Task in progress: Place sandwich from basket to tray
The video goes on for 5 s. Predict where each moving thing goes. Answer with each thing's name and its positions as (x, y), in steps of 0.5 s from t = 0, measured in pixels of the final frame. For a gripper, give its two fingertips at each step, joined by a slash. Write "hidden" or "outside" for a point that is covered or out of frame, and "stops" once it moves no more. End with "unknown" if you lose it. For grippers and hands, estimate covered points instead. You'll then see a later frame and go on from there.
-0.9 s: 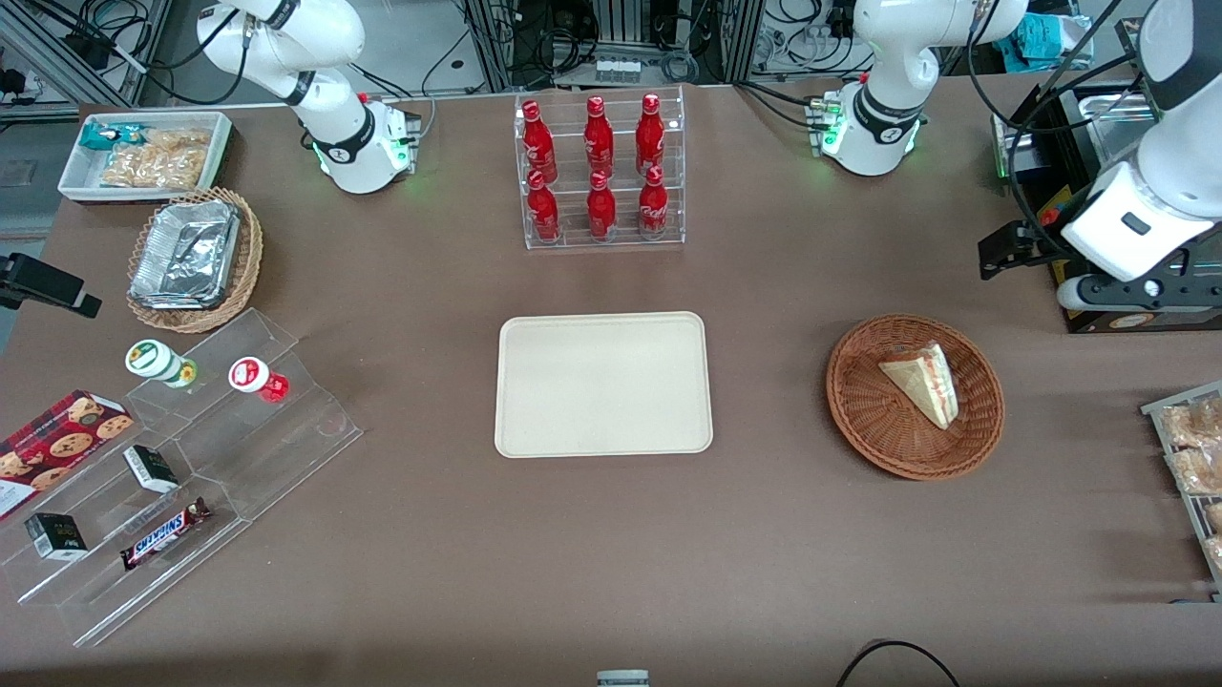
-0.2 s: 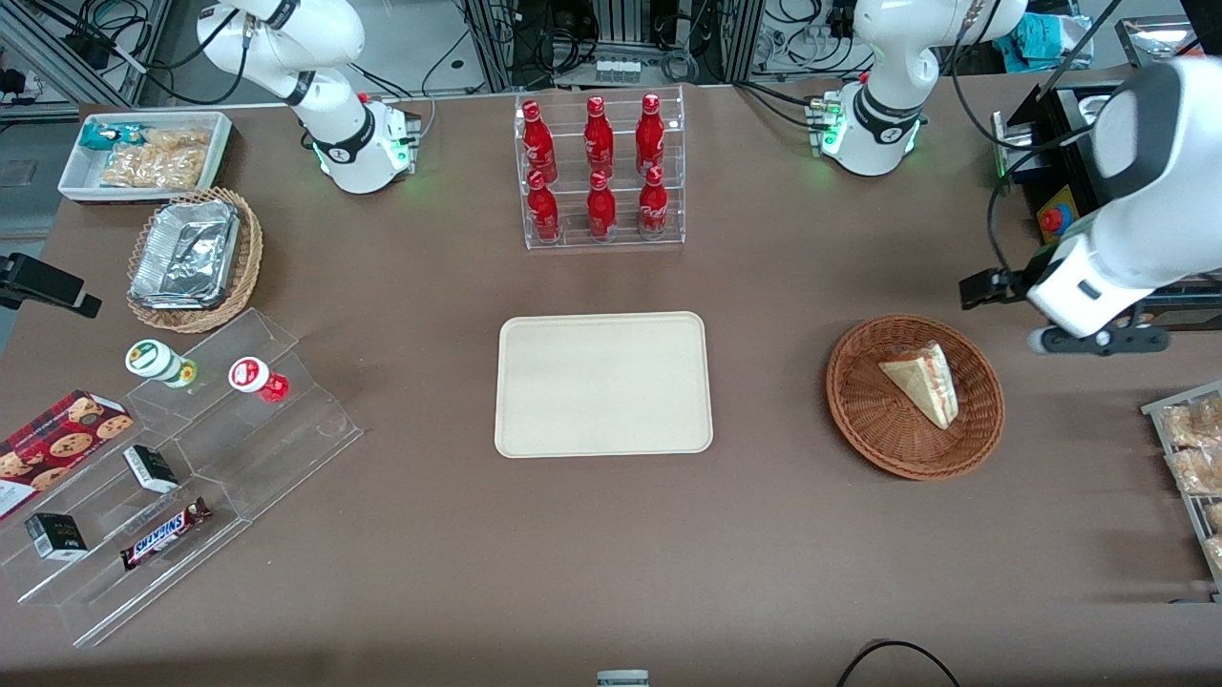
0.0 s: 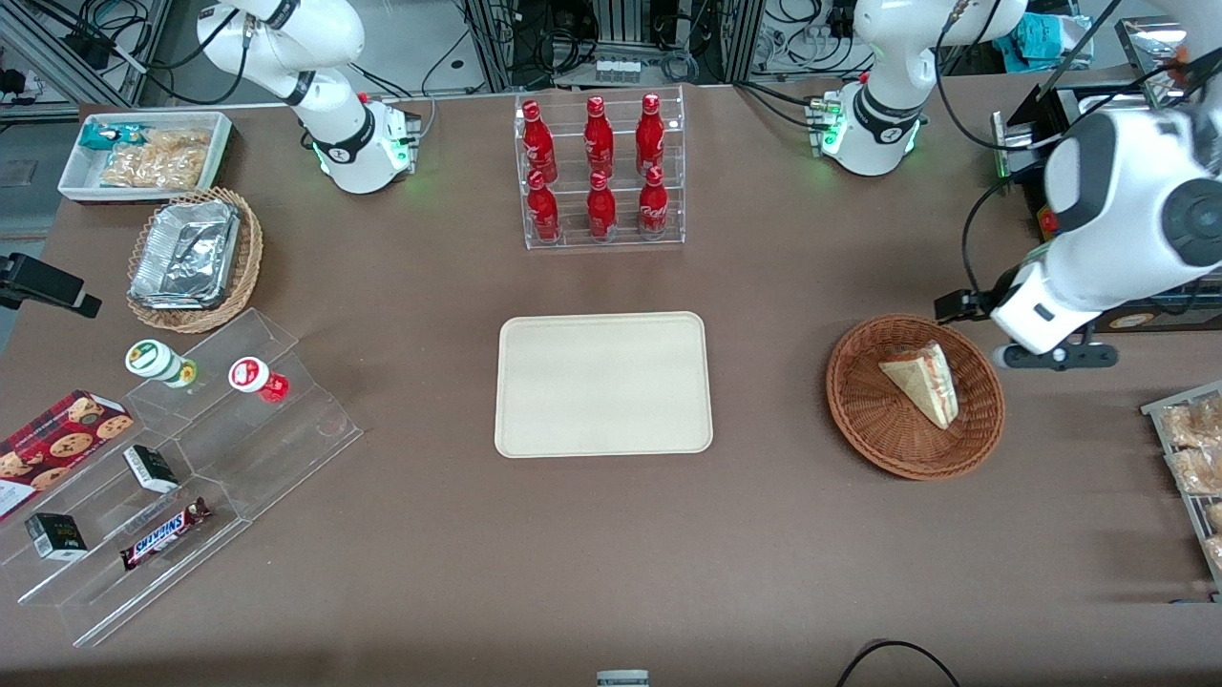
wrapped triangular sandwich: (922, 382) (922, 382) (922, 382) (922, 382) (915, 375) (791, 388) (682, 391) (619, 390) (608, 386) stops
gripper: (942, 320)/(1004, 319) (924, 352)/(973, 333) (918, 383)/(948, 347) (913, 377)/(930, 356) (912, 356)/(923, 347) (794, 359)/(803, 358) (665, 375)/(674, 372) (609, 368)/(618, 366) (605, 365)/(613, 363) (582, 366)/(621, 359) (605, 367)/(658, 351)

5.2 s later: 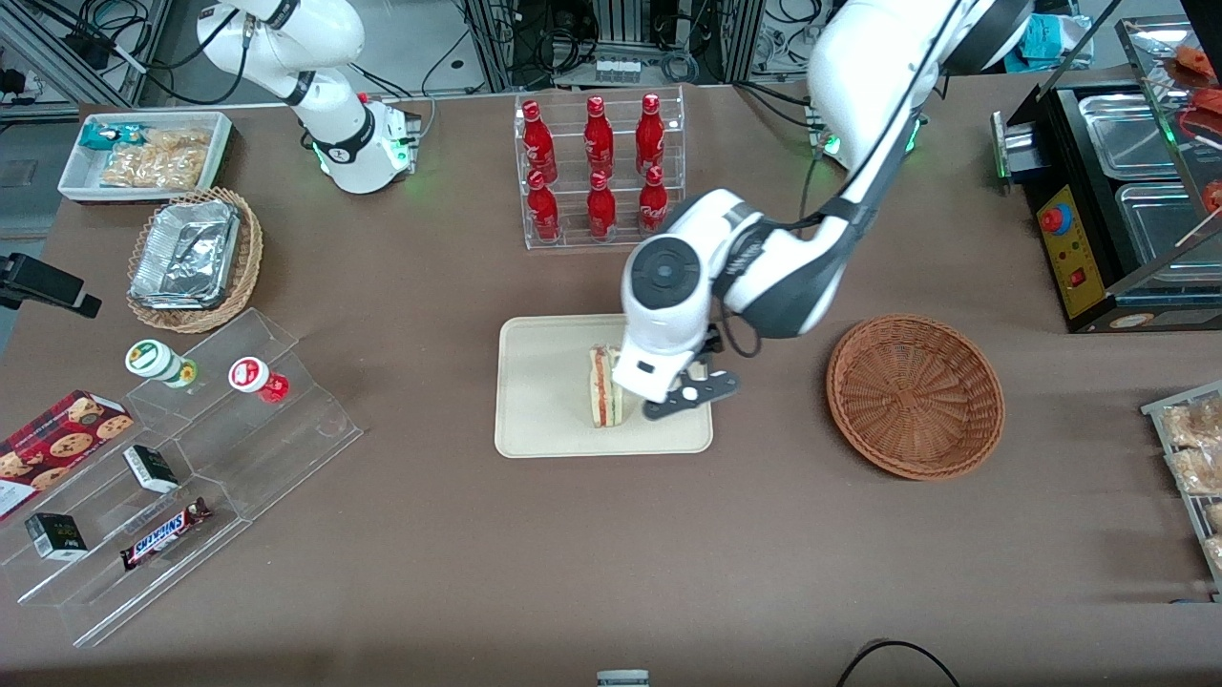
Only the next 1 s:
gripper: (643, 380)/(698, 360) (749, 365)/(809, 351) (862, 314)/(928, 305)

